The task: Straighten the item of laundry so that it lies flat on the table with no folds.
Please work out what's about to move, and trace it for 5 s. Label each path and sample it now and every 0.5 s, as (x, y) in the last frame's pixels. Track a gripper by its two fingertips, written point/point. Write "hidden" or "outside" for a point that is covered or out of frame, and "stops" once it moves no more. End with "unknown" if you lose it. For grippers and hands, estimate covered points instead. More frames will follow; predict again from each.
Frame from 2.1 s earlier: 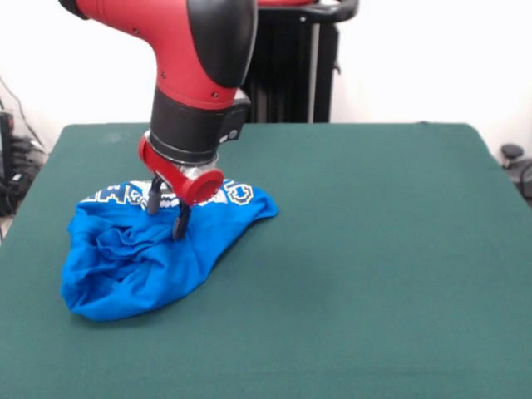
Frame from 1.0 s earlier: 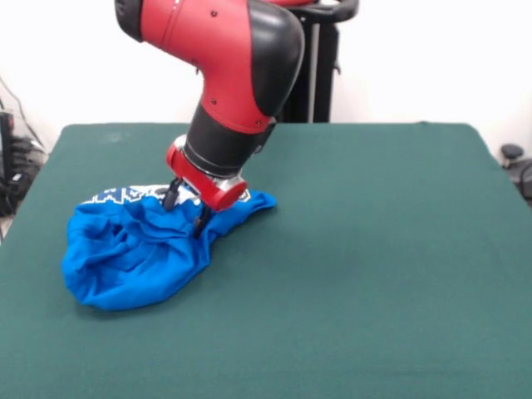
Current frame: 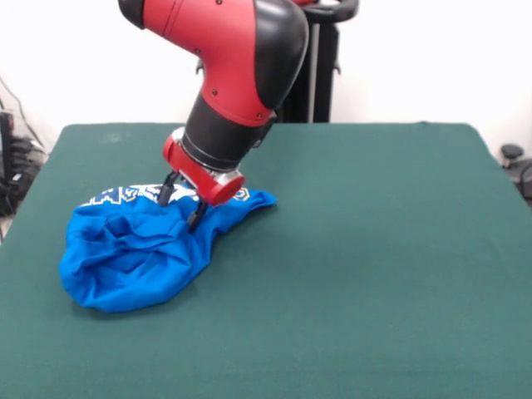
gripper: (183, 228)/(164, 208) (179, 225)/(159, 204) (174, 226)/(154, 205) (170, 234)/(149, 212) (169, 238)/(146, 216) (168, 239)/(146, 217) (162, 241)/(141, 219) (165, 249)/(145, 227) (157, 244)/(156, 242) (155, 236)/(155, 236) (161, 211)/(161, 211)

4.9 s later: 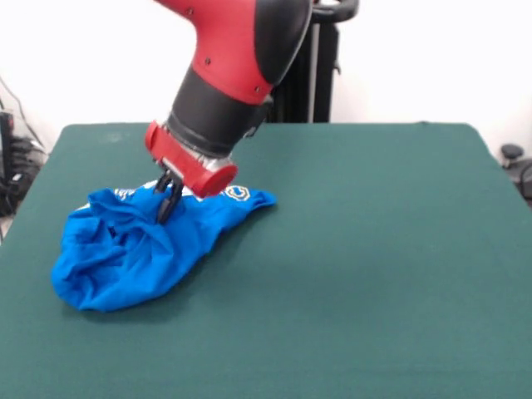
blue printed T-shirt: (144, 239) (159, 241) (172, 248) (195, 261) (237, 275) (243, 285) stops
gripper: (154, 218)/(154, 218) (185, 192)/(185, 192) (208, 222)/(208, 222) (248, 249)/(248, 249) (294, 261)/(294, 261) (342, 277)/(317, 256) (358, 242)/(330, 222) (324, 255)/(297, 233) (271, 297)/(249, 274) (256, 317)/(237, 294) (258, 319)/(238, 296)

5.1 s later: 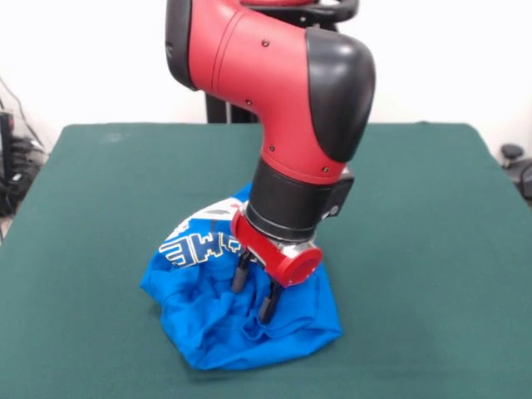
blue printed T-shirt: (243, 285) (243, 285) (243, 285) (243, 285) (243, 285) (243, 285) (242, 285) (242, 285) (243, 282) (253, 278) (275, 277)
gripper: (258, 319)/(238, 296) (260, 317)/(240, 293) (272, 314)/(251, 290) (280, 325)/(257, 300) (281, 332)/(257, 307) (279, 335)/(257, 310) (267, 323)/(266, 323) (264, 322)/(264, 322) (270, 311)/(270, 311) (335, 259)/(335, 259) (371, 252)/(371, 252)

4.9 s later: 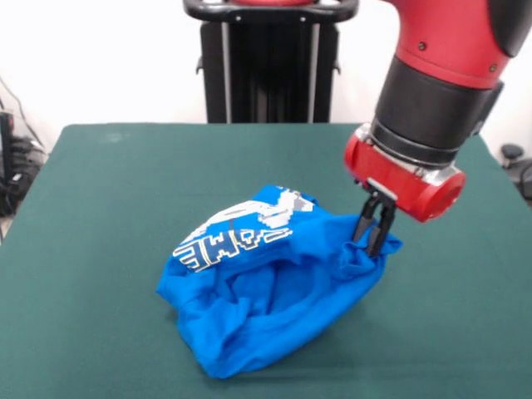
blue printed T-shirt: (269, 276) (287, 278) (303, 279) (311, 282) (312, 288) stops
gripper: (363, 252)/(363, 252) (380, 252)/(380, 252) (404, 244)/(404, 244) (408, 237)/(408, 237) (437, 243)/(409, 220) (426, 248)/(398, 224) (357, 288)/(334, 261) (318, 316)/(299, 290) (303, 326)/(285, 300) (312, 327)/(293, 300) (339, 319)/(316, 293)

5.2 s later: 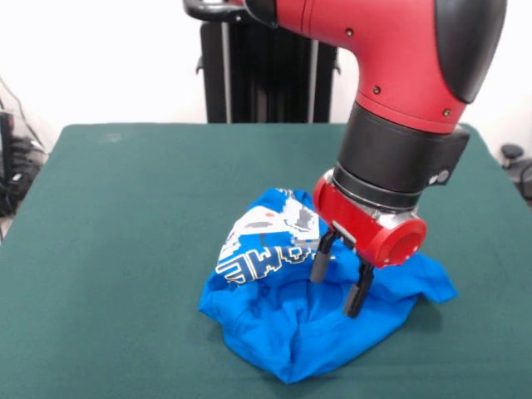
gripper: (344, 314)/(319, 287) (323, 318)/(300, 291) (314, 334)/(292, 307) (328, 340)/(305, 314) (329, 340)/(307, 314) (330, 340)/(308, 313) (332, 351)/(310, 325) (327, 362)/(306, 337) (326, 364)/(305, 338) (326, 363)/(305, 337) (324, 352)/(303, 327)

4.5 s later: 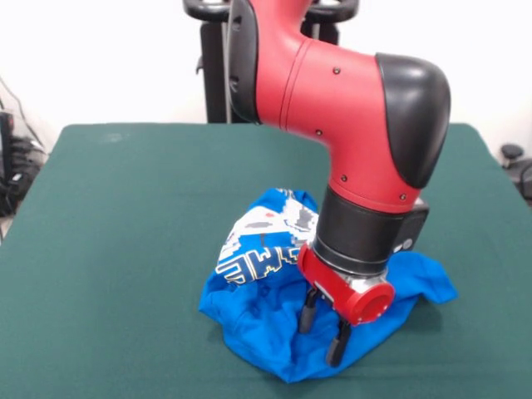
gripper: (326, 363)/(305, 337) (323, 351)/(303, 326) (318, 337)/(299, 312) (328, 338)/(309, 314) (342, 341)/(322, 317) (341, 340)/(322, 316) (336, 322)/(318, 299) (344, 314)/(325, 291) (346, 316)/(327, 293) (341, 319)/(322, 296) (336, 320)/(317, 298)

